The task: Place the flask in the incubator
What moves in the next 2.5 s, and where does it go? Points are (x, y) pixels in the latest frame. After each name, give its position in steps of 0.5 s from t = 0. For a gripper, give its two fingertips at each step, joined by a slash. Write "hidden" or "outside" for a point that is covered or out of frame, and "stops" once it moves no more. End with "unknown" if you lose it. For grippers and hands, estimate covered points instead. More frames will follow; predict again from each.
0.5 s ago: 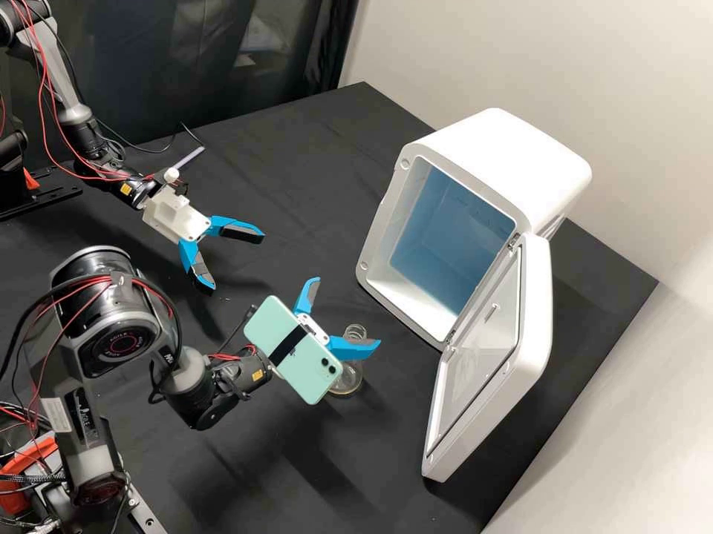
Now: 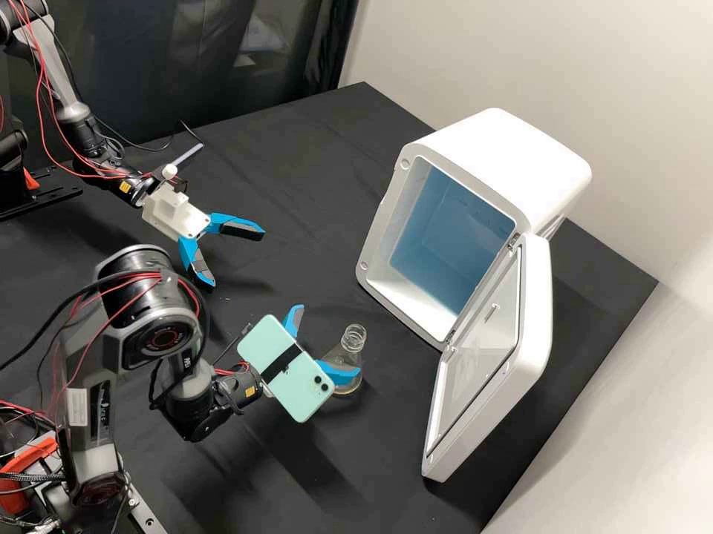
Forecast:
robot's right gripper: (354, 371)/(306, 315) (368, 395)/(325, 337) (378, 376)/(334, 319) (379, 361)/(335, 306) (396, 389)/(355, 331) (391, 378)/(366, 342)

